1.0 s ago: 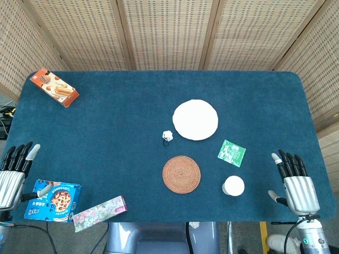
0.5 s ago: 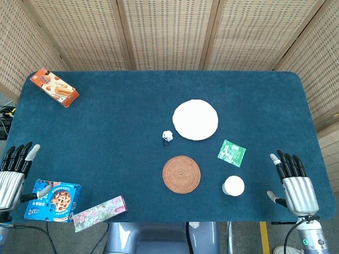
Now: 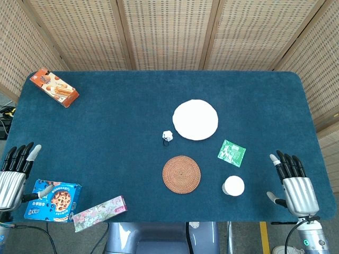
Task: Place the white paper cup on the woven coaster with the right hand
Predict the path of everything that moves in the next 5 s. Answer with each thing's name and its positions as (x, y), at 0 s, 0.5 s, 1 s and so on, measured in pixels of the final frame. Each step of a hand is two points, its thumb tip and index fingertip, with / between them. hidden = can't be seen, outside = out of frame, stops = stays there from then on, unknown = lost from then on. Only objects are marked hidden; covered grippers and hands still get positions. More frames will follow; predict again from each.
white paper cup: (233, 186) (233, 186) (233, 186) (233, 186) (233, 186) (233, 186) (233, 187) (227, 186) (204, 178) (185, 179) (184, 176)
left robot hand: (52, 186)/(40, 146) (52, 185)/(38, 145) (50, 184)/(36, 145) (50, 184)/(35, 144) (51, 184)/(35, 144) (51, 184)/(37, 144) (51, 184)/(36, 144) (51, 183)/(36, 144) (49, 183)/(35, 143) stops
right robot hand: (268, 193)/(271, 156) (256, 198)/(252, 162) (242, 201)/(233, 170) (234, 201)/(223, 174) (238, 200)/(228, 174) (239, 198)/(230, 172) (236, 197)/(229, 175) (230, 195)/(224, 177) (208, 186)/(201, 169) (190, 187)/(182, 170) (189, 184)/(181, 166)

